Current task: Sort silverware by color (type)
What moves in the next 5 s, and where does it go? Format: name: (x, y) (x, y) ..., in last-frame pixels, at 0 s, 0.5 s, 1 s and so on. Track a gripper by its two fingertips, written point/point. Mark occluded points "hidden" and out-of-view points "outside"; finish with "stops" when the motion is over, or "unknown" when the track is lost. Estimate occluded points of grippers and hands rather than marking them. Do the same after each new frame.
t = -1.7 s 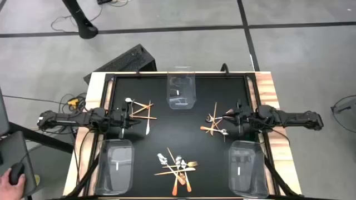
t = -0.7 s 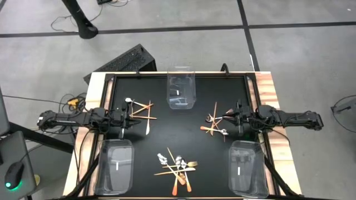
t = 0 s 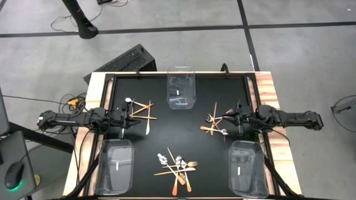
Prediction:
gold knife: (214, 119) (214, 119) (214, 119) (214, 119) (214, 119) (214, 119) (214, 119) (214, 119) (215, 118) (217, 114) (217, 107)
gold fork: (217, 128) (217, 128) (217, 128) (217, 128) (217, 128) (217, 128) (217, 128) (217, 128) (218, 128) (220, 129) (224, 133)
silver spoon with orange handle: (215, 130) (215, 130) (215, 130) (215, 130) (215, 130) (215, 130) (215, 130) (215, 130) (215, 130) (216, 133) (219, 142)
left gripper: (141, 122)/(141, 122) (139, 120)/(139, 121) (138, 117)/(138, 118) (141, 111)/(141, 112) (138, 106)/(139, 107) (144, 104)/(145, 108) (144, 101)/(147, 105) (145, 98)/(148, 101) (146, 94)/(148, 98) stops
right gripper: (222, 116)/(222, 117) (224, 113)/(224, 115) (226, 108)/(226, 110) (229, 98)/(228, 100) (224, 104)/(224, 107) (222, 102)/(221, 105) (221, 108)/(220, 113) (219, 115)/(219, 121) (219, 117)/(219, 122) (219, 118)/(220, 122) (221, 120)/(221, 123)

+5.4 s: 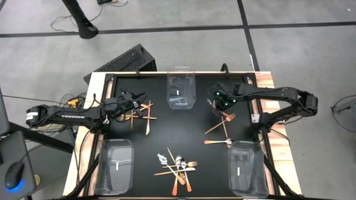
silver spoon with orange handle: (219, 108) (198, 94) (185, 83) (179, 94) stops
gold knife: (216, 101) (210, 98) stops
left gripper: (146, 93)/(147, 96) (145, 93)/(147, 97) (144, 94)/(146, 98) (143, 95)/(144, 100) (142, 97)/(144, 102) (142, 101)/(144, 107) (148, 94)/(150, 102) (155, 87)/(156, 95) (156, 93)/(158, 98) (159, 101)/(158, 107) (160, 104)/(157, 111)
right gripper: (217, 106)/(217, 109) (197, 94)/(198, 96) (183, 82)/(184, 84) (181, 80)/(179, 84) (181, 86)/(179, 92) (183, 95)/(181, 100) (201, 105)/(199, 111) (218, 113)/(218, 119) (221, 118)/(223, 124) (216, 123)/(220, 128) (211, 127)/(215, 131)

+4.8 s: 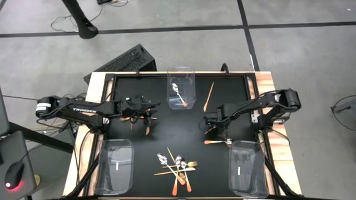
gold fork: (220, 123) (217, 122) (206, 116) (191, 119) (179, 121) (171, 119) (159, 116) (133, 123) (124, 151) (118, 167) (116, 170)
left gripper: (161, 103)/(157, 111) (160, 105)/(157, 111) (159, 104)/(157, 112) (167, 109)/(167, 117) (176, 113)/(176, 120) (177, 115)/(176, 120) (162, 113)/(162, 116) (136, 123)/(135, 125) (123, 144)/(121, 146) (124, 152)/(118, 154) (133, 136)/(130, 142)
right gripper: (212, 126)/(217, 131) (210, 129)/(212, 131) (209, 119)/(210, 121) (191, 120)/(191, 121) (178, 120)/(178, 122) (175, 119)/(175, 122) (178, 117)/(177, 121) (178, 114)/(177, 119) (179, 115)/(178, 119) (180, 115)/(178, 119) (188, 124)/(187, 128)

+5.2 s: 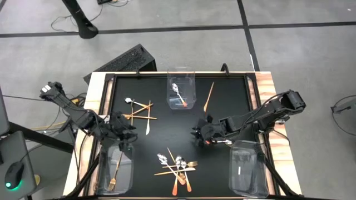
gold fork: (221, 135) (221, 135) (221, 135) (221, 135) (221, 135) (221, 135) (217, 131) (210, 129) (206, 131) (201, 134) (199, 135)
left gripper: (137, 128)/(136, 135) (146, 128)/(146, 134) (155, 127)/(155, 134) (158, 128)/(159, 135) (159, 127)/(160, 134) (160, 126)/(161, 133) stops
right gripper: (192, 128)/(191, 133) (199, 132)/(200, 138) (206, 136)/(208, 142) (211, 136)/(214, 142) (213, 135)/(216, 140) (214, 135)/(216, 138) (211, 130)/(213, 133) (206, 128)/(207, 130) (198, 140)/(200, 144) (191, 157)/(193, 162) (188, 165)/(190, 171)

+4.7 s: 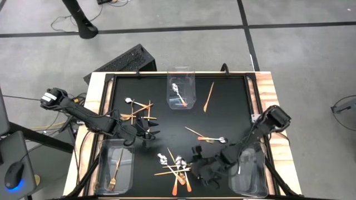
gold knife: (175, 172) (175, 172) (174, 172) (174, 172) (174, 172) (174, 172) (176, 166) (186, 161) (199, 158) (215, 158) (239, 167)
silver spoon with orange handle: (171, 169) (171, 169) (171, 169) (171, 169) (171, 169) (171, 169) (171, 166) (173, 162) (172, 162) (170, 164) (170, 164)
silver spoon with orange handle: (177, 175) (177, 175) (177, 175) (177, 175) (177, 175) (177, 175) (177, 173) (182, 166) (187, 161) stops
silver spoon with orange handle: (186, 176) (186, 176) (186, 174) (186, 174) (186, 174) (186, 173) (186, 169) (185, 165) (188, 161) (192, 158) (192, 158)
gold fork: (180, 166) (180, 166) (180, 165) (180, 165) (180, 165) (181, 165) (181, 163) (186, 156) (192, 151) (195, 148) (195, 148)
gold fork: (176, 165) (176, 165) (177, 166) (177, 166) (177, 166) (177, 166) (178, 165) (184, 161) (189, 157) (191, 155) (191, 155)
right gripper: (187, 163)/(190, 169) (188, 166)/(191, 172) (188, 166)/(190, 170) (188, 165)/(190, 168) (188, 165)/(190, 167) (186, 164)/(187, 167) (190, 161)/(191, 163) (199, 158)/(200, 160) (211, 153)/(213, 155) (227, 150)/(228, 152) (250, 160)/(251, 162)

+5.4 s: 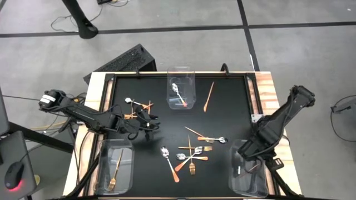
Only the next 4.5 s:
left gripper: (159, 117)/(161, 123) (159, 117)/(161, 123) (159, 117)/(161, 123) (158, 117)/(160, 123) (157, 121)/(159, 127) (155, 123)/(156, 130) (151, 120)/(152, 127) (151, 119)/(153, 126) (156, 119)/(158, 126) (158, 119)/(160, 126)
right gripper: (257, 164)/(258, 166) (247, 160)/(252, 163) (234, 150)/(239, 154) (220, 140)/(224, 145) (201, 134)/(205, 139) (194, 131)/(196, 136) (191, 117)/(189, 122) (196, 132)/(198, 137) (197, 145)/(201, 151) (198, 150)/(201, 155)

